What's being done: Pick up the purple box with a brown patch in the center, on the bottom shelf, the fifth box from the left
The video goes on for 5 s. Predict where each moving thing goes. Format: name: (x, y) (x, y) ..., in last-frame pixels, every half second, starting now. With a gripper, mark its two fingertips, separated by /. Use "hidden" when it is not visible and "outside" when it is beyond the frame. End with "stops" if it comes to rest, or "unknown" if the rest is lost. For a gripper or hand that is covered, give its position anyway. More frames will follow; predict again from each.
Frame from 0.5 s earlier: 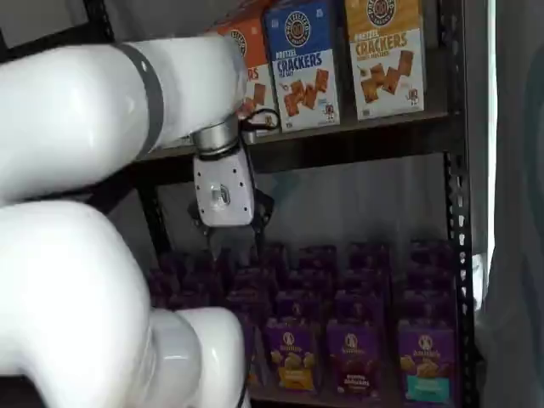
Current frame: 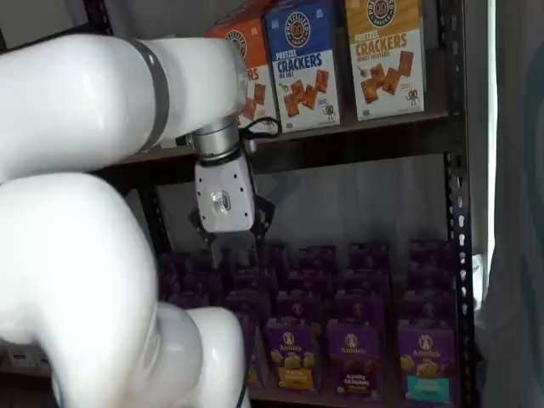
gripper: (219, 260)/(261, 258) (223, 267)/(263, 266) (228, 280)/(267, 281) (232, 291)/(270, 296) (236, 285)/(272, 289) (241, 287)/(276, 289) (246, 319)/(280, 321) (254, 339)/(288, 340) (269, 346)/(302, 347) (283, 345)/(316, 344) (295, 336)/(326, 334)

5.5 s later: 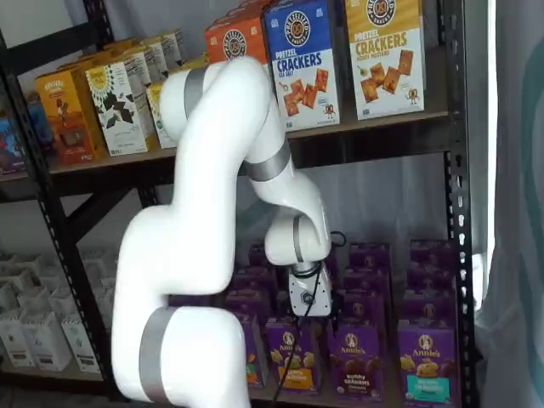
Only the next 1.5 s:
gripper: (303, 329)/(334, 328) (308, 326)/(339, 325) (310, 327)/(341, 325) (315, 326)/(346, 324)

